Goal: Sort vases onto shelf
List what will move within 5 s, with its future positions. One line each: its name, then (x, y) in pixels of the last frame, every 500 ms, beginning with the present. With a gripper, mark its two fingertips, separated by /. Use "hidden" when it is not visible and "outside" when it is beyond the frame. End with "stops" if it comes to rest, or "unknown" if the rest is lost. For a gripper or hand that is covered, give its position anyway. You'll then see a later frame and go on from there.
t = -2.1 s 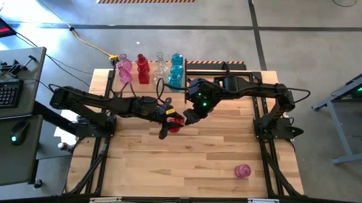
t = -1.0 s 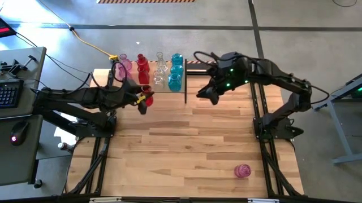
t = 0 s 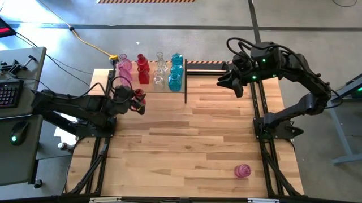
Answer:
red glass vase: (140, 98) (143, 96) (143, 91) (142, 87) (142, 85) stops
robot's left gripper: (141, 90)/(146, 93) (144, 88)/(148, 91) (143, 82)/(147, 84) (142, 79)/(146, 82) (142, 77)/(146, 80) (143, 77)/(148, 80) (143, 77)/(147, 80) (143, 76)/(148, 79) (141, 75)/(149, 79) (142, 74)/(150, 78) (137, 65)/(145, 70)

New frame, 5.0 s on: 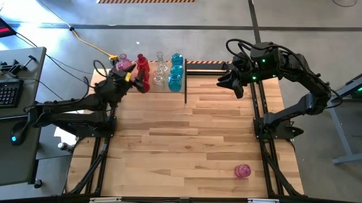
robot's left gripper: (137, 65)/(145, 70) (143, 74)/(148, 81) (159, 95)/(159, 105) (161, 98)/(162, 108) (159, 90)/(159, 101) (159, 91)/(160, 102) (159, 91)/(160, 102) (159, 91)/(160, 102) (159, 91)/(160, 102) (159, 91)/(160, 102) (158, 87)/(160, 97)
robot's right gripper: (217, 84)/(218, 81) (217, 84)/(218, 81) (217, 84)/(218, 81) (217, 84)/(218, 80) (214, 83)/(216, 81) (228, 103)/(232, 102) (230, 126)/(234, 125) (229, 151)/(232, 148) (233, 164)/(237, 160) (236, 151)/(239, 147) (252, 145)/(255, 142)

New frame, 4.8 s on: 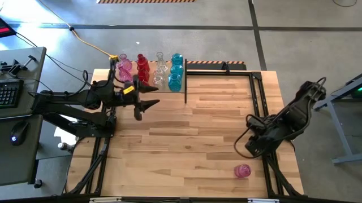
pink glass vase: (243, 171) (243, 171) (243, 171) (243, 172) (242, 173) (242, 173) (235, 170) (226, 166) (212, 150) (200, 140) (193, 137)
robot's left gripper: (159, 90)/(160, 100) (158, 86)/(160, 96) (158, 86)/(160, 96) (158, 86)/(160, 96) (158, 86)/(160, 96) (158, 86)/(160, 96) (158, 88)/(160, 97) (160, 95)/(160, 106) (169, 108)/(169, 118) (181, 119)/(180, 129) (189, 125)/(187, 135)
robot's right gripper: (247, 146)/(250, 143) (253, 151)/(255, 147) (250, 165)/(253, 162) (249, 169)/(252, 166) (247, 171)/(250, 168) (249, 172)/(249, 171) (245, 171)/(245, 171) (234, 165)/(234, 165) (217, 148)/(217, 148) (208, 136)/(208, 136) (198, 132)/(198, 132)

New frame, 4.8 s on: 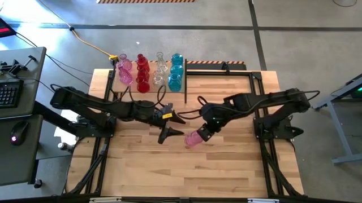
pink glass vase: (195, 138) (189, 135) (183, 132) (180, 131) (179, 131) (179, 131) (177, 130) (174, 128) (171, 126) (159, 112) (146, 98)
robot's left gripper: (185, 124)/(184, 133) (190, 126)/(188, 135) (190, 125)/(188, 135) (190, 124)/(189, 133) (190, 124)/(189, 132) (190, 125)/(189, 131) (190, 126)/(189, 132) (186, 129)/(186, 134) (182, 124)/(181, 129) (166, 101)/(167, 105) (148, 86)/(150, 91)
robot's right gripper: (202, 135)/(202, 135) (194, 131)/(194, 131) (189, 129)/(189, 129) (186, 126)/(187, 126) (185, 125)/(185, 125) (185, 125)/(185, 125) (184, 125)/(186, 124) (182, 123)/(185, 122) (181, 118)/(183, 117) (182, 100)/(184, 99) (201, 87)/(203, 84)

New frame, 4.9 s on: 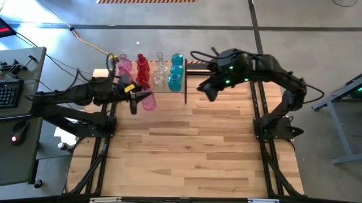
pink glass vase: (148, 99) (139, 96) (131, 94) (124, 92) (122, 91) stops
robot's left gripper: (151, 88)/(152, 93) (139, 82)/(141, 86) (130, 79)/(133, 83) (124, 80)/(127, 83) (121, 79)/(124, 82) (121, 79)/(124, 82) (121, 78)/(124, 81) (120, 79)/(123, 82) stops
robot's right gripper: (195, 90)/(197, 87) (223, 80)/(225, 77) (222, 94)/(222, 91) (219, 102)/(219, 99) (219, 108)/(219, 105) (220, 113)/(220, 109) (219, 115)/(219, 111) stops

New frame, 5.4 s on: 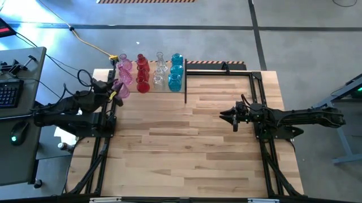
pink glass vase: (122, 90) (123, 87) (123, 85) stops
robot's left gripper: (119, 79)/(123, 82) (118, 77)/(122, 79) (120, 75)/(124, 77) (120, 74)/(125, 76) (119, 73)/(124, 75) (119, 73)/(126, 75) (119, 72)/(127, 74) (117, 67)/(125, 70) (116, 68)/(122, 73) (118, 84)/(123, 90) (119, 86)/(124, 91)

